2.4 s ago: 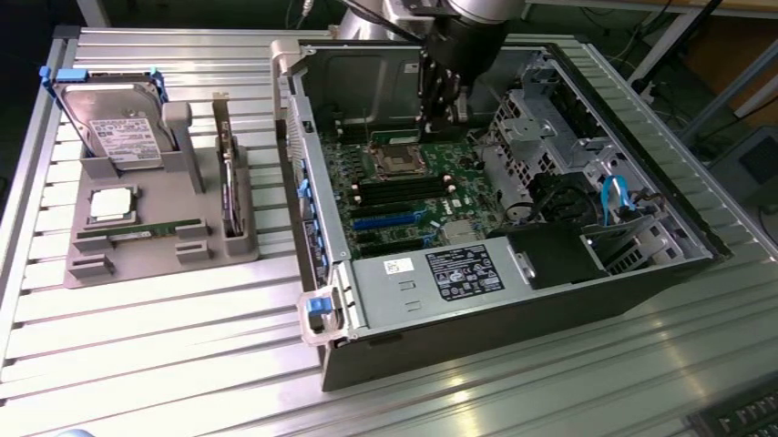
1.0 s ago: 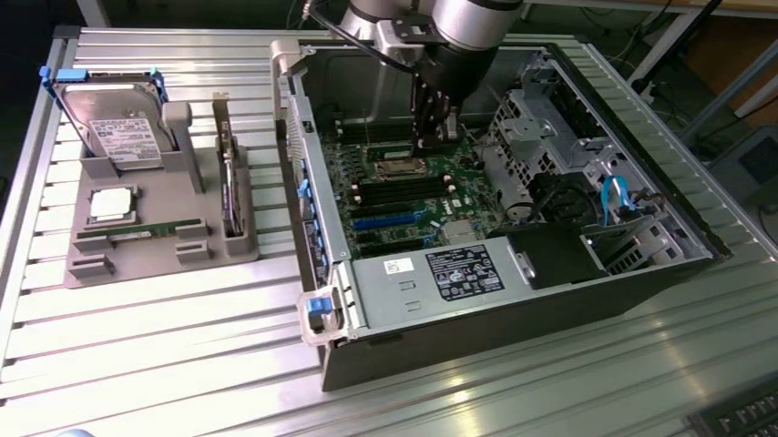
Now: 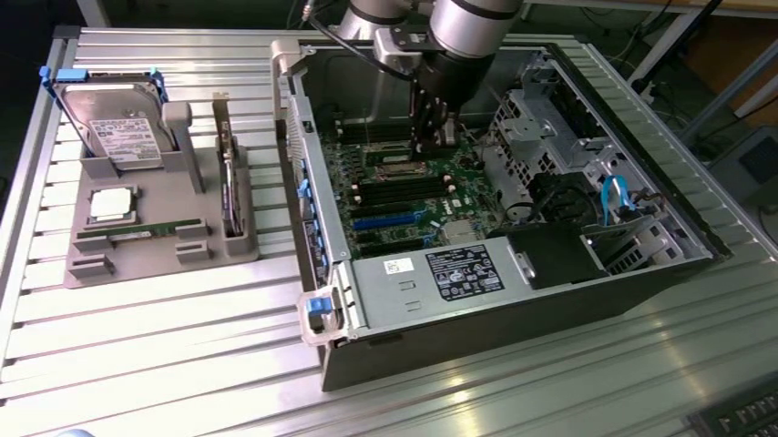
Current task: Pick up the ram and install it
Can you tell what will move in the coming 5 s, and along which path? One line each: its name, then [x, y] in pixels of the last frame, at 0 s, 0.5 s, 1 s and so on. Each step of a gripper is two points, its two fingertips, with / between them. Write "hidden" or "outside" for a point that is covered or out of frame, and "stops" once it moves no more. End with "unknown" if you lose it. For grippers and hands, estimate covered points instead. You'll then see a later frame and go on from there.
green RAM stick: [408, 155] [407, 159] [406, 163] [406, 167] [406, 170] [406, 173] [406, 175] stops
black robot gripper: [416, 157]/[415, 152] [415, 161]/[414, 156] [414, 165]/[413, 160] [414, 168]/[412, 163] [414, 170]/[413, 165] [415, 173]/[413, 168] [414, 175]/[413, 170] stops

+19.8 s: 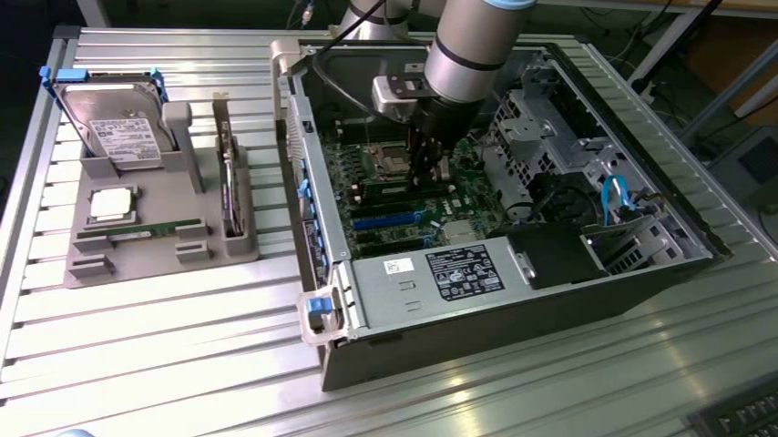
black robot gripper: [413, 186]/[412, 181] [413, 187]/[412, 182] [413, 187]/[412, 182] [413, 188]/[412, 183] [414, 189]/[412, 184] [415, 188]/[411, 179] [417, 187]/[411, 175] [418, 186]/[410, 170] [421, 183]/[411, 164] [424, 175]/[415, 155] [427, 170]/[416, 150]

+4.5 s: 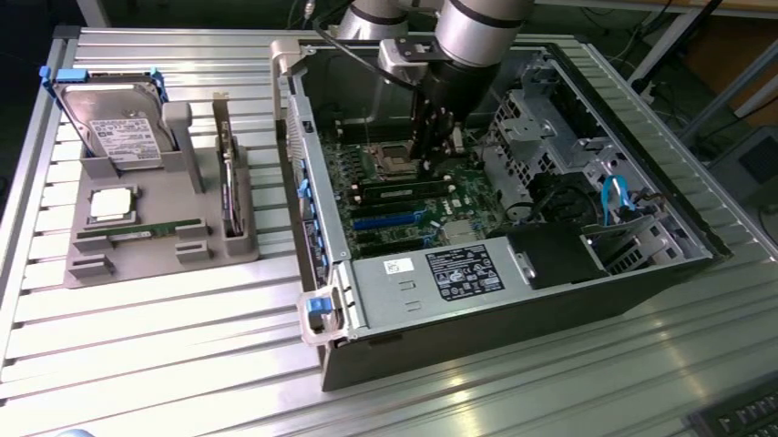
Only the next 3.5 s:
black robot gripper: [424, 175]/[415, 155] [427, 170]/[416, 150] [428, 166]/[417, 147] [428, 166]/[417, 147] [426, 162]/[420, 151] [428, 159]/[426, 154] [437, 157]/[435, 153] [445, 157]/[442, 152]

